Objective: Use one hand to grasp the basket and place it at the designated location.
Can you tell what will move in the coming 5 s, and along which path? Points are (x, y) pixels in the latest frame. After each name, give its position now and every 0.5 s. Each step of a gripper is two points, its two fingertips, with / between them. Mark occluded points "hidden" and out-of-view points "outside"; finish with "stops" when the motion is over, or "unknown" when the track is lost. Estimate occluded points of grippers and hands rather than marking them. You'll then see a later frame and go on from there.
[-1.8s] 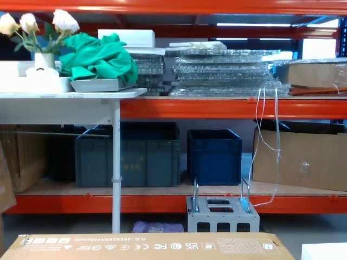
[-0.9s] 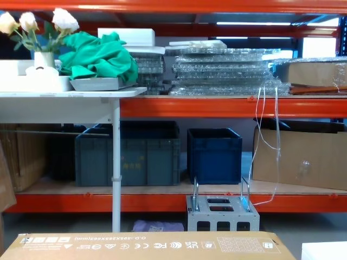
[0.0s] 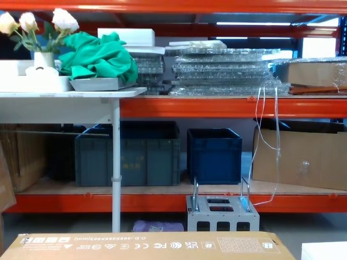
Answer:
clear plastic basket with brown handle: hidden hidden hidden (331, 175) (316, 186) (305, 193) (294, 197) (275, 204) (256, 211) (239, 221) (225, 234)
black robot gripper: outside outside outside outside outside outside outside outside outside (294, 218)/(305, 232) (285, 249)/(295, 255)

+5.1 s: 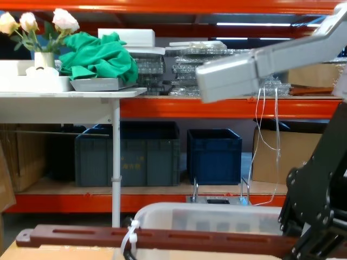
clear plastic basket with brown handle: (222, 236) (222, 245) (228, 248) (234, 250) (239, 251) stops
black robot gripper: (283, 256)/(293, 259) (289, 259)/(302, 259) (289, 256)/(309, 259) (287, 250)/(317, 259) (296, 226)/(327, 246) (321, 172)/(344, 210) (326, 173)/(346, 215) (309, 203)/(334, 246) (294, 236)/(327, 258) (285, 256)/(318, 259) (285, 259)/(309, 259)

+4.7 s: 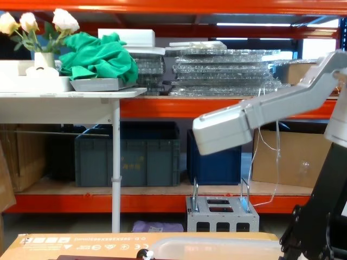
clear plastic basket with brown handle: (241, 251) (241, 251) (240, 251) (239, 250) (235, 248) (244, 235) (264, 215) (284, 197) (304, 184) (324, 171) hidden
black robot gripper: (283, 259)/(313, 259) (287, 259)/(305, 259) (294, 259)/(308, 259) (299, 259)/(312, 259) (301, 259)/(314, 259) (312, 235)/(322, 238) (328, 195)/(334, 202) (338, 170)/(342, 181) outside outside outside

